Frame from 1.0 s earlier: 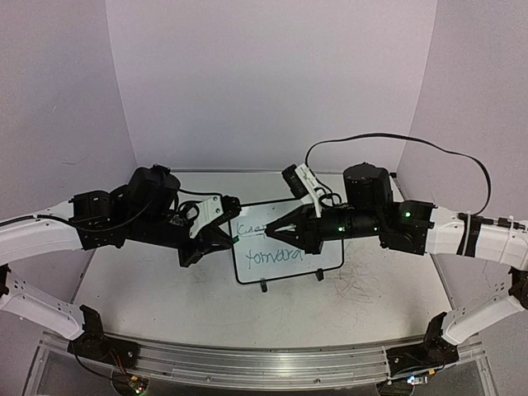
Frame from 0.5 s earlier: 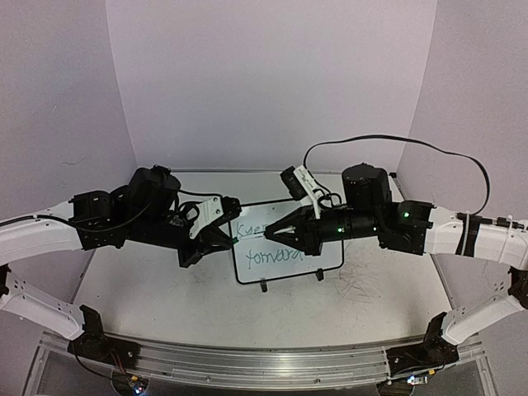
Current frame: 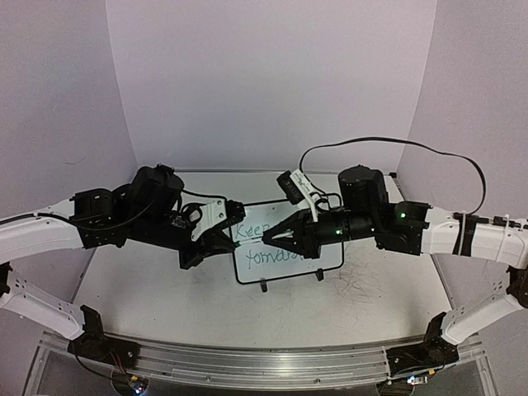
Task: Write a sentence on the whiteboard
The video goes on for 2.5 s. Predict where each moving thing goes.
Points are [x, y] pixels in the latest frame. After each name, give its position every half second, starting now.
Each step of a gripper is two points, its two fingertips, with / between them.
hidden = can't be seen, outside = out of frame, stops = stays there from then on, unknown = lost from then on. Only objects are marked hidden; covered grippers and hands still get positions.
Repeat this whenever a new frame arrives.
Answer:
white marker pen: [264, 238] [252, 245] [276, 244] [404, 196] [393, 247] [382, 263]
green marker cap: [234, 245] [227, 254] [252, 248] [390, 187] [379, 240] [370, 249]
left gripper: [235, 248]/[234, 243] [228, 257]/[227, 251] [228, 256]/[227, 251] [228, 204]/[229, 199] [223, 188]/[226, 183] [191, 148]/[196, 142]
right gripper: [262, 241]/[263, 234] [246, 249]/[246, 243] [270, 247]/[271, 241] [402, 197]/[404, 192] [391, 244]/[392, 239] [418, 216]/[412, 197]

